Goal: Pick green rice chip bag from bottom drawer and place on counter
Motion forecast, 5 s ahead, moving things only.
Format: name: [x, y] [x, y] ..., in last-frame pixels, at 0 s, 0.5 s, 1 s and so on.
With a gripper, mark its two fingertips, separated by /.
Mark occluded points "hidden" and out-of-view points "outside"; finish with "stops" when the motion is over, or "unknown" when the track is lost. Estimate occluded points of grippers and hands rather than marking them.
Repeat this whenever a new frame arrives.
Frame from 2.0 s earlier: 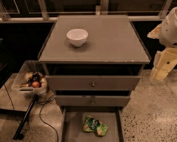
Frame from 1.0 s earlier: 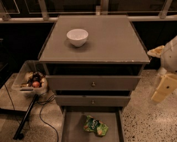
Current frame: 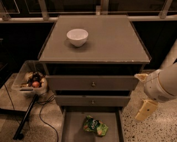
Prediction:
robot gripper: [135, 76]/[135, 121] [129, 85]/[130, 127] [124, 94]/[125, 133] [120, 99]/[120, 136] [115, 104]/[116, 138] [114, 106]/[114, 139] [113, 108]/[113, 140] [112, 111]/[111, 141] [111, 115]/[110, 141] [109, 118]/[108, 141] [107, 120]/[106, 141]

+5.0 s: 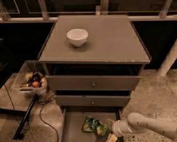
robot gripper: [107, 120]/[106, 141] [108, 118]/[105, 141] [108, 117]/[103, 141] [108, 116]/[101, 140] [106, 115]/[98, 138] [104, 117]/[95, 140] [103, 118]/[93, 140] [102, 119]/[92, 139] [101, 120]/[92, 140] [100, 120]/[92, 138] [98, 122]/[93, 134]

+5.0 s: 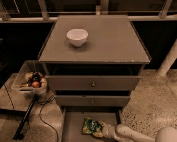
green rice chip bag: [94, 127] [94, 128] [94, 129] [96, 128] [101, 126] [107, 121] [113, 113] [119, 106] [123, 105] [129, 106] [136, 102]
robot gripper: [98, 122]/[93, 134] [97, 124]/[93, 132] [96, 125]/[93, 131] [98, 124]/[96, 130] [102, 122]/[100, 128] [109, 118]/[107, 124] [116, 110]/[114, 116] [123, 102]/[121, 108] [127, 100]/[126, 107] [134, 101]/[132, 108] [142, 97]/[139, 106]

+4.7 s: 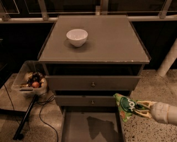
green rice chip bag: [131, 107] [138, 100] [136, 84] [131, 68] [125, 62] [117, 49] [115, 42] [116, 37] [117, 32] [116, 36] [115, 39]
robot gripper: [137, 102]/[134, 110] [144, 95]/[142, 104] [144, 77]/[142, 87] [140, 60]/[137, 71] [133, 54]/[131, 64] [124, 41]/[122, 51] [121, 35]/[118, 44] [121, 30]/[117, 38] [123, 26]/[118, 34] [122, 30]/[117, 37] [121, 33]/[117, 41]

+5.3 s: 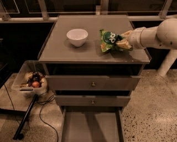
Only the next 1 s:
robot gripper: [120, 35]/[116, 43] [121, 34]/[114, 46] [121, 33]/[113, 49]

